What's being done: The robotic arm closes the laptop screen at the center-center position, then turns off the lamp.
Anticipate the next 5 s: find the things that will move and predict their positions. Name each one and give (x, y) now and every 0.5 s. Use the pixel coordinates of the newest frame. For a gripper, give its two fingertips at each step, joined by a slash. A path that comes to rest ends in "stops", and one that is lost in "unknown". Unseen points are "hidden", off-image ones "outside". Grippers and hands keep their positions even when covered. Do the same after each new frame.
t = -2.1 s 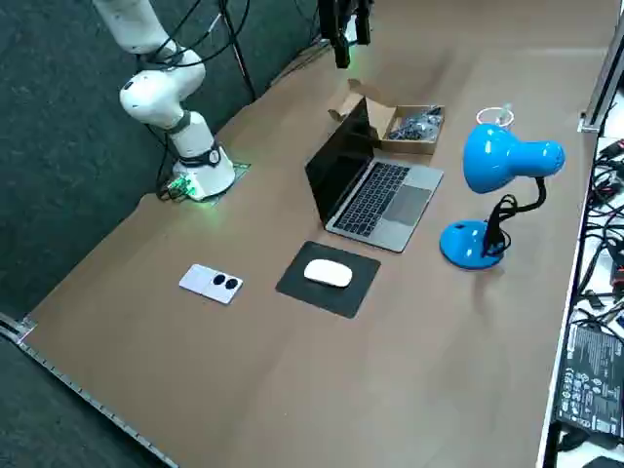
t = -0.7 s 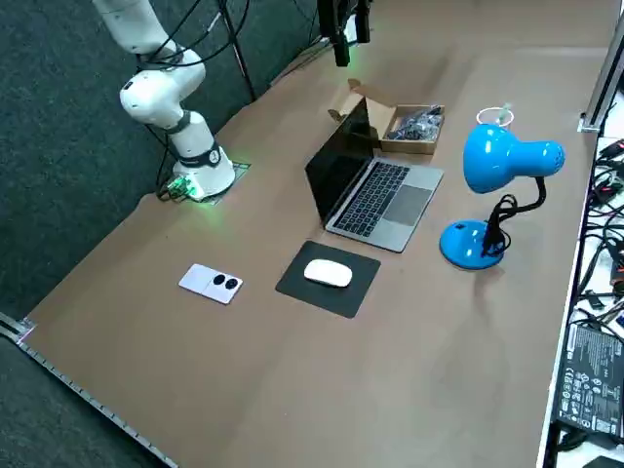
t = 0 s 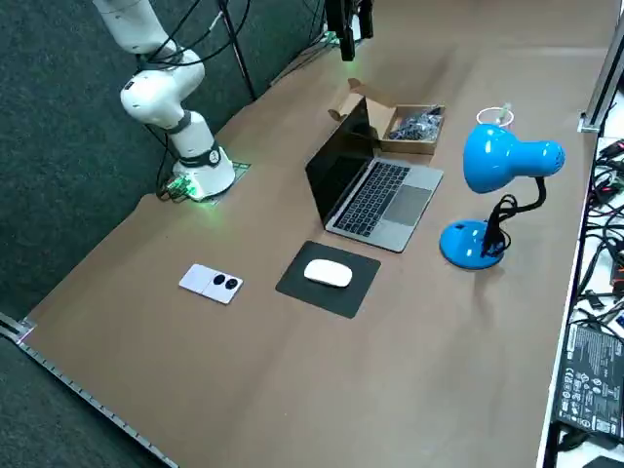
black robot gripper: (348, 58)/(367, 36) (325, 59)/(344, 38) (309, 64)/(325, 46) (304, 78)/(314, 67) (301, 93)/(306, 87) (306, 113)/(311, 108) (312, 127)/(316, 123) (317, 135)/(321, 131) (326, 136)/(330, 132) (335, 137)/(339, 134) (352, 143)/(356, 139)

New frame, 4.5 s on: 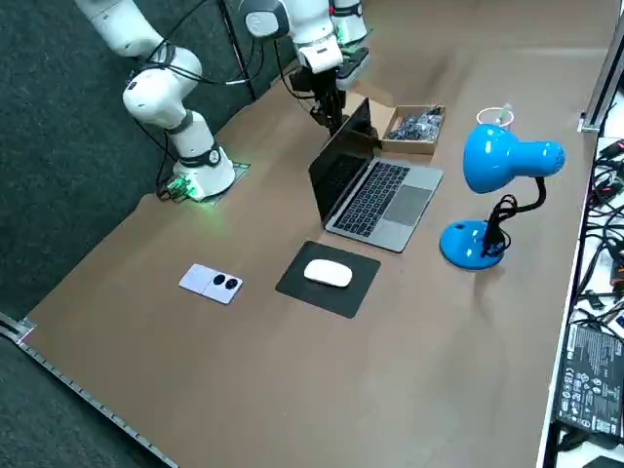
silver laptop: (371, 185) (378, 191) (383, 196) (384, 199) (385, 201) stops
black robot gripper: (335, 137)/(339, 134) (352, 143)/(356, 139) (368, 152)/(372, 148) (382, 168)/(386, 164) (397, 183)/(400, 179) (408, 188)/(412, 184) (416, 182)/(420, 178) (419, 171)/(423, 167) (420, 157)/(424, 154) (420, 144)/(424, 140) (425, 144)/(429, 140)

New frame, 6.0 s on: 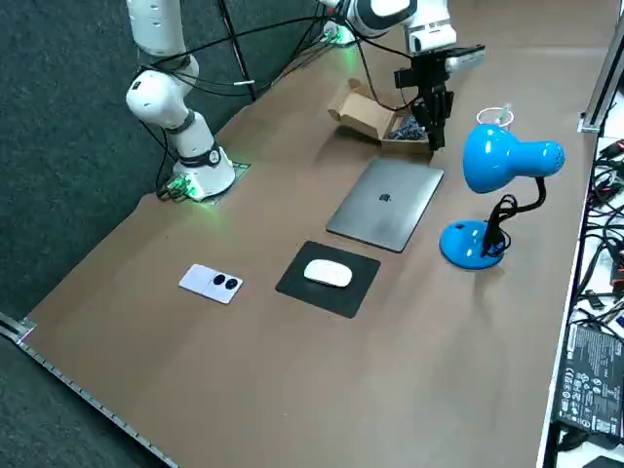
black robot gripper: (435, 149)/(440, 146) (440, 153)/(446, 150) (445, 159)/(452, 156) (449, 178)/(456, 175) (454, 197)/(460, 194) (455, 208)/(461, 205) (456, 214)/(462, 211) (457, 217)/(463, 214) (458, 220)/(464, 217) (459, 223)/(465, 219) (459, 225)/(465, 221)

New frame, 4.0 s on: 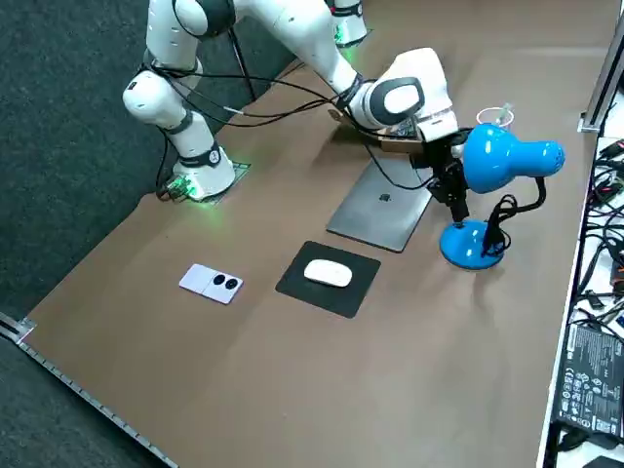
black robot gripper: (458, 220)/(464, 217) (459, 223)/(465, 219) (459, 225)/(465, 221) (460, 226)/(465, 222) (460, 226)/(466, 222) (460, 226)/(466, 222) (462, 226)/(467, 222) (463, 226)/(470, 222) (465, 226)/(472, 222) (468, 226)/(475, 221) (474, 222)/(481, 218)

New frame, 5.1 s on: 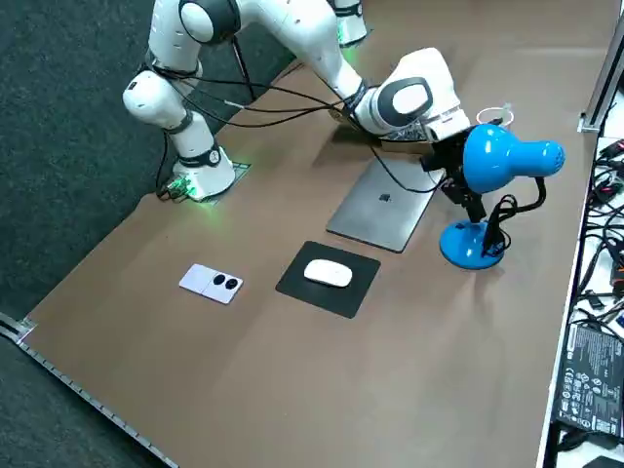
black robot gripper: (475, 221)/(482, 217) (476, 202)/(483, 198) (470, 185)/(484, 178) (461, 169)/(484, 159) (444, 147)/(473, 134) (414, 113)/(438, 99) (384, 78)/(404, 64) (358, 65)/(377, 47) (341, 71)/(362, 50) stops

